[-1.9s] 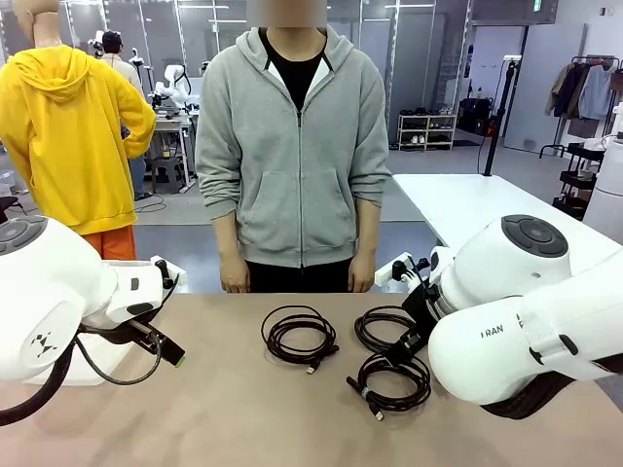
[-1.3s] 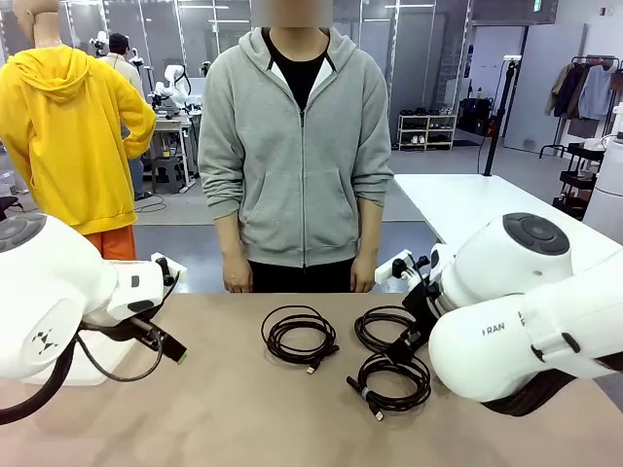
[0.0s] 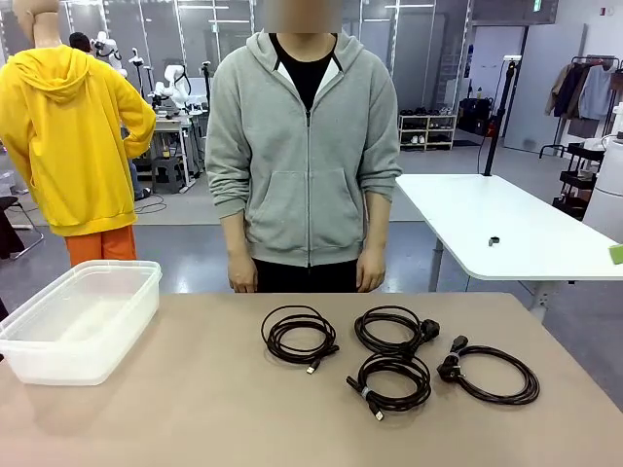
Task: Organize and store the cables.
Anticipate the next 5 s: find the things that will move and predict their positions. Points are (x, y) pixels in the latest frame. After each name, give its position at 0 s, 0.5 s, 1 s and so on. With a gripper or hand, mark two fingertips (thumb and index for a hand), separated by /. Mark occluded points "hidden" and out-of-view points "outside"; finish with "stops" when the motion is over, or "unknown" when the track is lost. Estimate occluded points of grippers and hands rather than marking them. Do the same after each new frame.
black coiled power cable: (394, 332) (394, 332) (392, 329) (385, 297) (381, 228) (385, 203) (404, 198) (423, 194) (438, 190) (449, 187) (458, 185)
hand on the left: (256, 289)/(250, 295) (265, 281)/(261, 288) (275, 268)/(270, 276) (303, 261)/(303, 270) (381, 215)/(393, 222) (397, 198)/(403, 205) (423, 197)/(429, 203) (449, 195)/(454, 201) (469, 195)/(472, 202) (477, 196)/(481, 205) (483, 184)/(489, 190)
hand on the right: (358, 286)/(363, 292) (403, 285)/(421, 298) (406, 324)/(422, 338) (402, 283)/(412, 296) (392, 202)/(392, 215) (389, 181)/(395, 195) (404, 177)/(411, 189) (419, 174)/(428, 184) (433, 170)/(442, 179) (445, 168)/(452, 177) (458, 167)/(464, 175)
robot's right gripper: outside/(617, 254) outside/(621, 254) outside/(620, 254) outside/(620, 254) outside/(620, 254) outside/(617, 254) (569, 270)/(538, 273) (520, 299)/(485, 304) (508, 320)/(472, 327) (504, 321)/(472, 331) (471, 314)/(475, 344)

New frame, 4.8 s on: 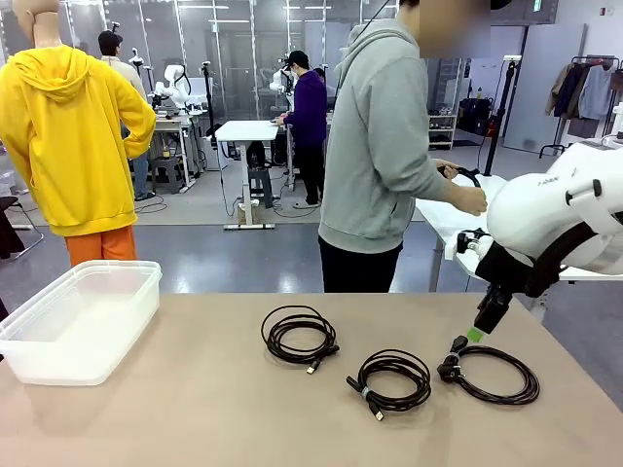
black coiled power cable: (490, 373) (490, 373) (490, 373) (490, 373) (490, 373) (490, 376) (487, 379) (495, 367) (499, 347) (432, 348) (356, 371)
black coiled power cable: (456, 186) (460, 181) (438, 179) (412, 185) (394, 193) (393, 198) (395, 199) (405, 201) (413, 197) hidden hidden
hand on the left: (482, 197)/(486, 206) (466, 167)/(474, 173) (435, 156)/(441, 162) (405, 162)/(409, 169) (379, 172)/(383, 179) (375, 184)/(379, 193) (384, 182)/(390, 191) (398, 176)/(405, 183) (405, 166)/(413, 174) (403, 153)/(411, 161) (403, 150)/(411, 158)
hand on the right: (453, 166)/(458, 175) (449, 159)/(456, 167) (427, 153)/(434, 163) (404, 158)/(411, 169) (385, 167)/(392, 178) (381, 173)/(389, 184) (390, 171)/(398, 183) (404, 169)/(411, 180) (413, 165)/(422, 172) outside outside
robot's right gripper: (484, 313)/(472, 337) (460, 324)/(486, 355) (459, 325)/(487, 356) (449, 338)/(477, 368) (449, 346)/(473, 373) (447, 354)/(464, 371) (455, 358)/(460, 364) (465, 345)/(470, 351) (478, 314)/(483, 319) (418, 317)/(420, 322) (332, 344)/(331, 349)

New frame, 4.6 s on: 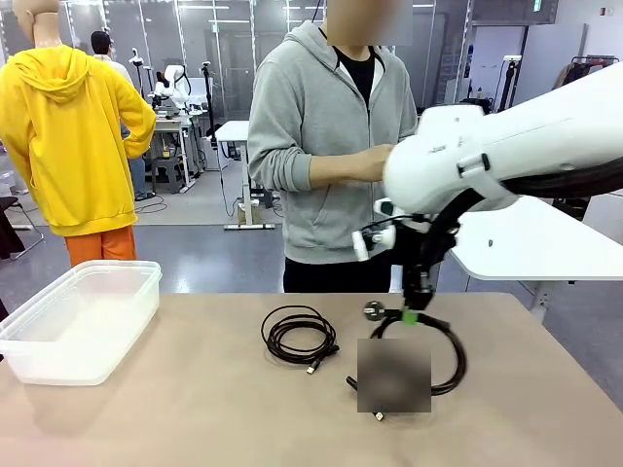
black coiled power cable: (416, 349) (341, 376) (308, 399) (306, 413) stops
black coiled power cable: hidden hidden hidden hidden (405, 178) hidden (393, 184) (391, 188) (394, 189) (402, 186) (404, 183)
hand on the left: (402, 151)/(411, 159) (403, 150)/(411, 158) (404, 150)/(411, 160) (406, 151)/(412, 162) (410, 148)/(414, 160) (411, 146)/(414, 156) (408, 149)/(410, 162) (406, 158)/(411, 171) (410, 164)/(415, 177) (416, 161)/(422, 172) (418, 159)/(424, 170)
hand on the right: outside (411, 150)/(419, 158) (411, 150)/(417, 161) (410, 150)/(415, 162) (411, 147)/(414, 158) (412, 144)/(412, 155) (409, 147)/(409, 157) (406, 153)/(408, 163) (409, 158)/(413, 169) (418, 156)/(420, 169) (421, 156)/(423, 169)
robot's left gripper: outside outside outside outside outside outside outside outside (37, 222)/(12, 214) (165, 256)/(147, 231) (259, 313)/(244, 281)
robot's right gripper: (400, 320)/(401, 325) (323, 348)/(322, 353) (312, 362)/(311, 367) (311, 366)/(306, 389) (313, 350)/(307, 376) (371, 315)/(368, 343) (508, 327)/(519, 360) (617, 352)/outside outside outside outside

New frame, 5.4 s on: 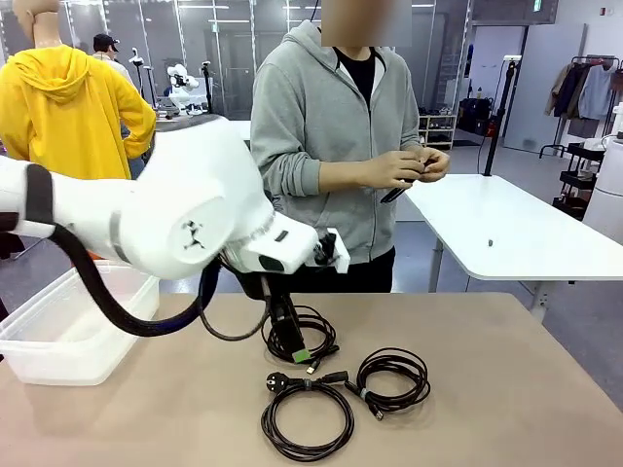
black coiled power cable: (308, 415) (308, 415) (308, 415) (308, 415) (308, 415) (308, 415) (308, 417) (314, 419) (316, 390) (311, 354) (311, 354)
black coiled power cable: (406, 180) (412, 184) (418, 188) (429, 196) (441, 212) (429, 228) (425, 251) (464, 301) (496, 351) (502, 366) (501, 369)
hand on the left: (418, 158)/(424, 169) (421, 165)/(428, 177) (424, 173)/(432, 185) (431, 185)/(437, 198) (435, 204)/(440, 217) (419, 222)/(424, 234) (386, 244)/(388, 258) (325, 253)/(321, 267) (269, 261)/(262, 273) (277, 286)/(272, 297) (291, 285)/(285, 296)
hand on the right: (422, 157)/(425, 168) (424, 163)/(428, 175) (426, 169)/(431, 181) (431, 182)/(435, 193) (438, 202)/(442, 215) (429, 218)/(437, 232) (423, 238)/(434, 248) (446, 279)/(460, 288) (469, 318)/(486, 327) (457, 300)/(473, 308) (405, 263)/(411, 271)
robot's left gripper: (302, 357)/(293, 318) (299, 364)/(293, 325) (300, 367)/(294, 327) (307, 389)/(301, 349) (315, 394)/(306, 358) (313, 404)/(305, 371) (310, 396)/(308, 385) (311, 393)/(310, 387) (316, 351)/(315, 346) (307, 318)/(306, 312) (308, 316)/(307, 311)

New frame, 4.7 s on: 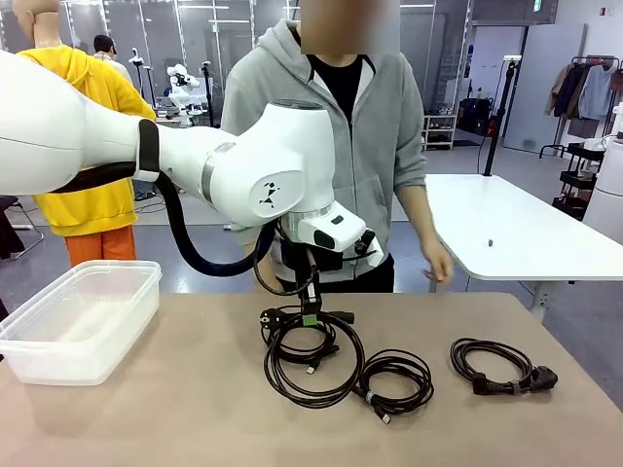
black coiled power cable: (312, 358) (310, 351) (204, 308) (99, 265) (52, 266) (65, 284) (72, 317) (81, 344) stops
black coiled USB cable: (300, 338) (300, 338) (300, 338) (300, 338) (300, 338) (300, 338) (300, 343) (320, 311) (375, 199) (384, 185) (389, 190)
hand on the left: (281, 289)/(275, 300) (297, 282)/(291, 293) (311, 282)/(306, 292) (326, 281)/(321, 291) (332, 275)/(334, 288) (330, 352)/(316, 345) (337, 338)/(324, 345) (343, 284)/(337, 296) (376, 176)/(381, 186) (389, 174)/(394, 184) (387, 185)/(393, 196)
hand on the right: (426, 274)/(440, 283) (390, 255)/(391, 264) (401, 270)/(404, 277) (412, 285)/(418, 291) (413, 279)/(417, 286) (393, 269)/(393, 275) (383, 265)/(382, 273) (388, 269)/(388, 276) (394, 180)/(401, 197) (395, 175)/(395, 192) (405, 186)/(400, 198)
robot's left gripper: (310, 321)/(309, 316) (307, 315)/(306, 309) (227, 243)/(228, 238) (103, 234)/(103, 229) (47, 239)/(46, 234) (59, 259)/(58, 253) (69, 295)/(67, 290) (77, 313)/(69, 286) (81, 308)/(72, 279) stops

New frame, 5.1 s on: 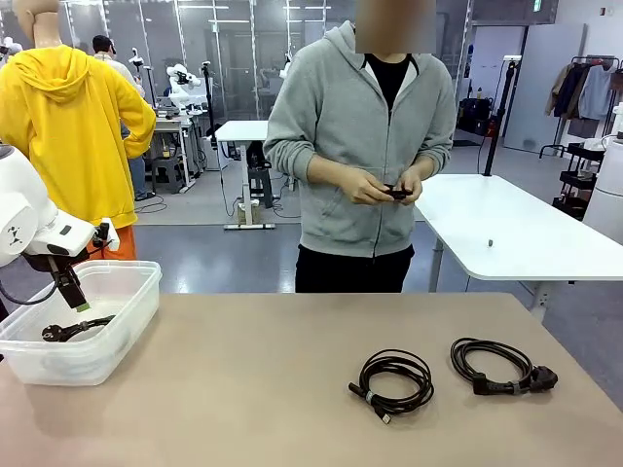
black coiled USB cable: (389, 193) (359, 189) (340, 190) (347, 196) (351, 195) (355, 192) (359, 189) (362, 186) (357, 185) (353, 183) (364, 185)
hand on the left: (386, 188)/(392, 198) (349, 183)/(356, 194) (325, 188)/(333, 197) (336, 197)/(342, 207) (343, 194)/(348, 203) (350, 190)/(355, 198) (358, 186)/(363, 194) (366, 182)/(371, 189) (366, 174)/(362, 183) (364, 174)/(360, 183) (352, 181)/(360, 193)
hand on the right: (408, 189)/(401, 200) (376, 186)/(369, 195) (356, 187)/(349, 196) (363, 196)/(357, 206) (366, 194)/(362, 203) (370, 189)/(366, 198) (374, 184)/(369, 194) (378, 179)/(373, 189) (371, 170)/(367, 180) (367, 169)/(364, 180) (385, 178)/(379, 189)
robot's left gripper: (83, 309)/(73, 280) (83, 309)/(73, 280) (76, 303)/(73, 273) (21, 282)/(31, 249) outside outside stops
robot's right gripper: outside outside outside outside outside outside outside (619, 358)/outside (570, 353)/(601, 395) (549, 348)/(576, 386) (521, 362)/(541, 397)

